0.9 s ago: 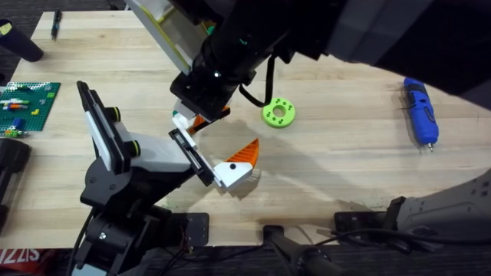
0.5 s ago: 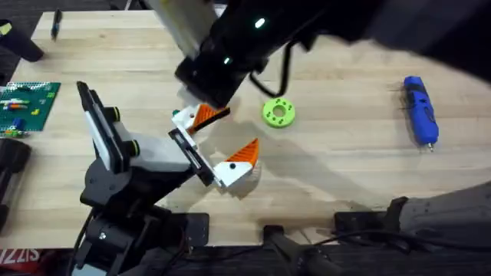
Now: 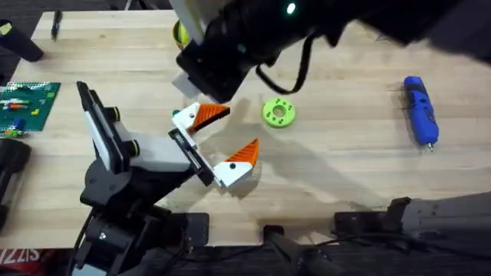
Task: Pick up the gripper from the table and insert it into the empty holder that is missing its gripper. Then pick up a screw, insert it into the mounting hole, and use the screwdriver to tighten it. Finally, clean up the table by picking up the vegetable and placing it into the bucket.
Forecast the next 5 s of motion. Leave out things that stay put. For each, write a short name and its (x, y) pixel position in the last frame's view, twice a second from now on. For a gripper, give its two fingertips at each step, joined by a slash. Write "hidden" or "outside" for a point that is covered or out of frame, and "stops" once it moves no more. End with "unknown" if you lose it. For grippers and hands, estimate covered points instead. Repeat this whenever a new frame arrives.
robot's right gripper: (186, 78)/(186, 78) (191, 102)/(191, 102) (185, 103)/(185, 103) (187, 107)/(187, 107) (189, 104)/(189, 104) (189, 111)/(189, 111) (189, 111)/(189, 111) (188, 111)/(188, 111) (181, 120)/(207, 84) (207, 107)/(234, 71) (277, 101)/(292, 77)

